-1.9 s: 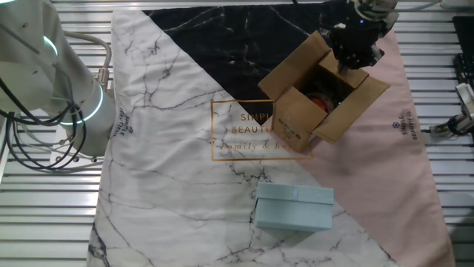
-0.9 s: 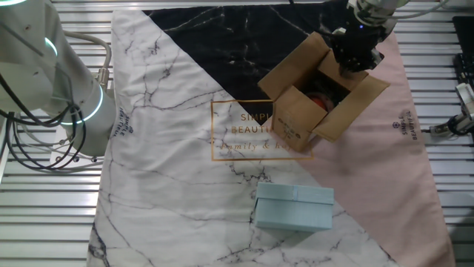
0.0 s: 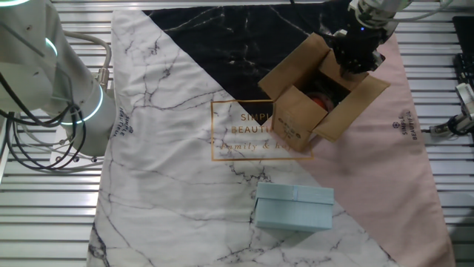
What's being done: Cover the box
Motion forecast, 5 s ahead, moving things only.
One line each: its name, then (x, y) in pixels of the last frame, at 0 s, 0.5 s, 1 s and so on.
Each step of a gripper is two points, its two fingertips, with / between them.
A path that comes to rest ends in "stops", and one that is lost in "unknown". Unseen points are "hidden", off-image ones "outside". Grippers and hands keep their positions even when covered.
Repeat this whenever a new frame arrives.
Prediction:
gripper: (343, 76)/(343, 76) (340, 72)/(340, 72) (331, 64)/(331, 64) (317, 51)/(317, 51) (312, 51)/(312, 51) stops

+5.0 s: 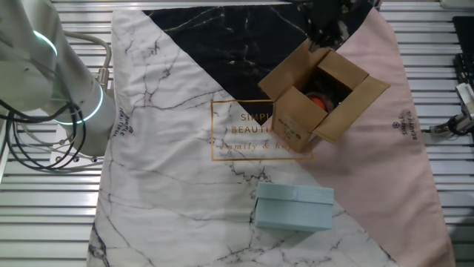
gripper: (312, 51)/(312, 51) (297, 51)/(297, 51) (290, 47)/(290, 47) (285, 45)/(285, 45) (284, 47)/(284, 47) (284, 52)/(284, 52) (285, 53)/(285, 53) (287, 53)/(287, 53) (289, 51)/(289, 51) stops

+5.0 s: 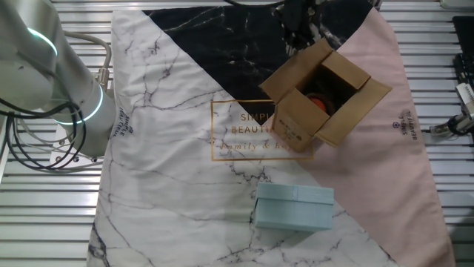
gripper: (291, 53)/(291, 53) (294, 54)/(294, 54) (296, 54)/(296, 54) (298, 56)/(298, 56) (301, 58)/(301, 58) (304, 62)/(304, 62) (306, 65)/(306, 65) (307, 68)/(307, 68) stops

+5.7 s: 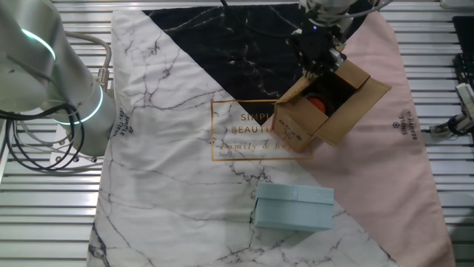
gripper: (308, 76)/(308, 76) (308, 79)/(308, 79) (308, 83)/(308, 83) (308, 86)/(308, 86) (308, 88)/(308, 88) stops

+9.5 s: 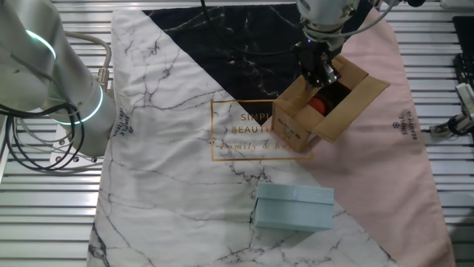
gripper: (309, 87)/(309, 87) (310, 87)/(310, 87) (318, 89)/(318, 89) (324, 92)/(324, 92) stops

